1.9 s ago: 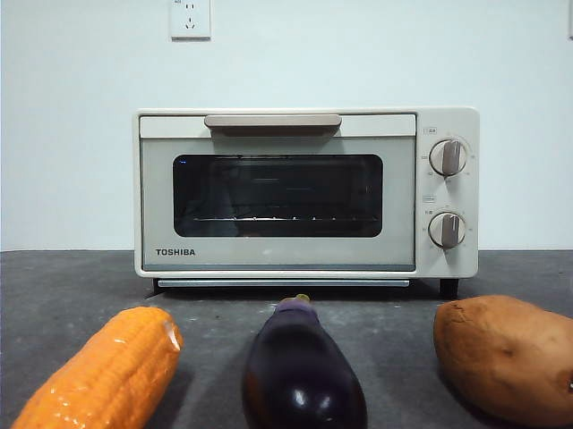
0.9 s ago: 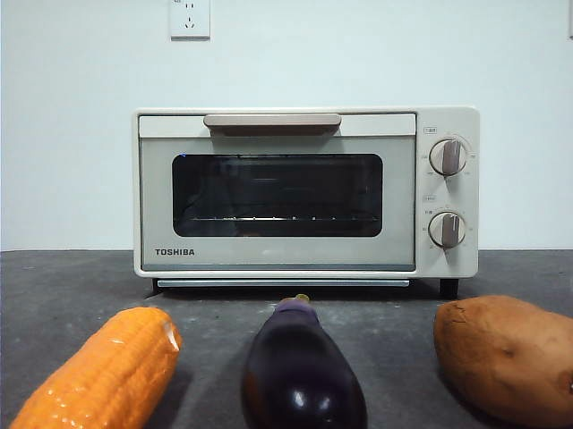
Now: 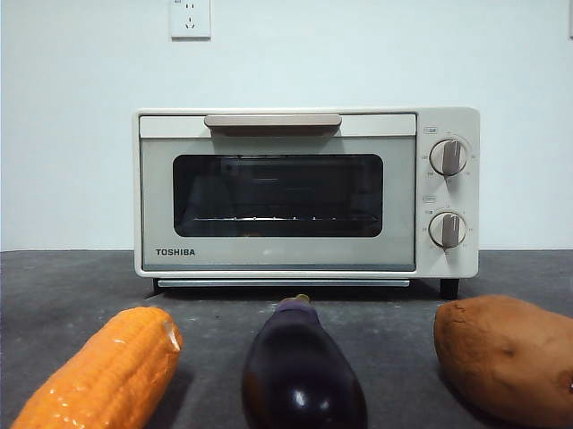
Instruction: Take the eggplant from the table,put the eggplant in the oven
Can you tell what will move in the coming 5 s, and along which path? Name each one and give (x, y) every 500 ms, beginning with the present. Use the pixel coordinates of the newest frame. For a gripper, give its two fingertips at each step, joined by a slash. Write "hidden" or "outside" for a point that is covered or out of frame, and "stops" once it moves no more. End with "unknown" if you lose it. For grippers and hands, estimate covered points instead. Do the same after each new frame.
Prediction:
purple eggplant: (303, 375) (303, 375) (303, 375) (304, 375) (329, 375) (387, 236) hidden hidden hidden hidden hidden
oven door with glass window: (278, 192) (278, 192) (278, 192) (278, 192) (278, 192) (278, 192) (278, 192) (278, 192) (275, 200) (272, 249) (270, 286)
left gripper: outside (5, 64)/(9, 58) (15, 65)/(20, 58) (12, 68)/(19, 61) (8, 73)/(14, 66) (30, 62)/(35, 55) (131, 49)/(137, 43) (229, 95)/(235, 90) (252, 138)/(260, 133) (231, 116)/(240, 111) (166, 78)/(174, 73)
right gripper: outside outside (533, 86)/(566, 146) (310, 184)/(409, 224) (272, 296)/(353, 299) (281, 239)/(342, 220) outside outside outside outside outside

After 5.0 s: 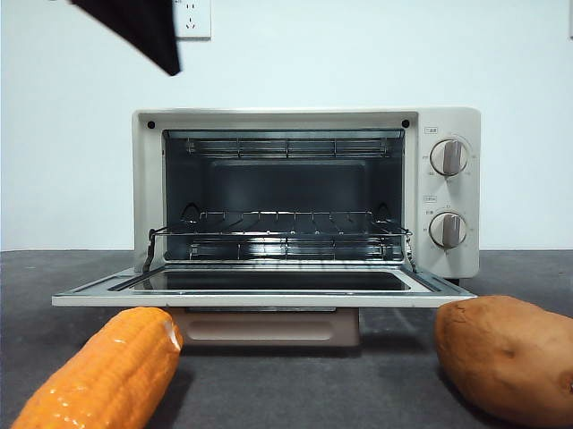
purple eggplant: hidden (382, 61) (310, 163) (301, 197) (302, 202) (302, 203) (302, 204) (302, 204) (302, 204) (302, 197) (302, 188)
oven door with glass window: (270, 286) (270, 286) (270, 286) (270, 286) (270, 286) (270, 286) (270, 286) (270, 286) (270, 286) (273, 264) (277, 213)
left gripper: (172, 75)/(180, 71) (30, 148)/(38, 140) (27, 153)/(35, 147) (20, 156)/(28, 149) (18, 157)/(25, 151) (13, 180)/(21, 174) (26, 250)/(35, 244) (49, 315)/(59, 307) (74, 328)/(83, 320) (100, 297)/(106, 290) (131, 213)/(134, 207)
right gripper: outside (305, 67)/(327, 51) (269, 176)/(287, 163) (259, 209)/(276, 196) (253, 218)/(277, 198) (256, 178)/(275, 161) outside outside outside outside outside

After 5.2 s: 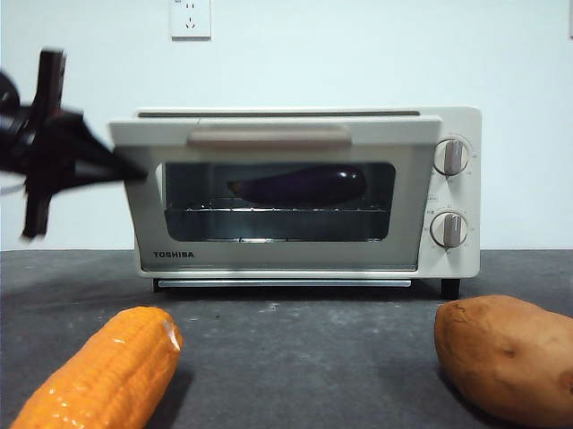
left gripper: (144, 179)/(146, 173) (140, 88)/(143, 84) (81, 47)/(87, 40) (31, 180)/(37, 171) (30, 181)/(37, 173) outside outside outside outside outside outside
right gripper: outside outside (492, 127)/(571, 143) (539, 161)/(571, 196) (535, 155)/(571, 189) (535, 155)/(571, 189) (536, 154)/(571, 189) (537, 148)/(571, 184) outside outside outside

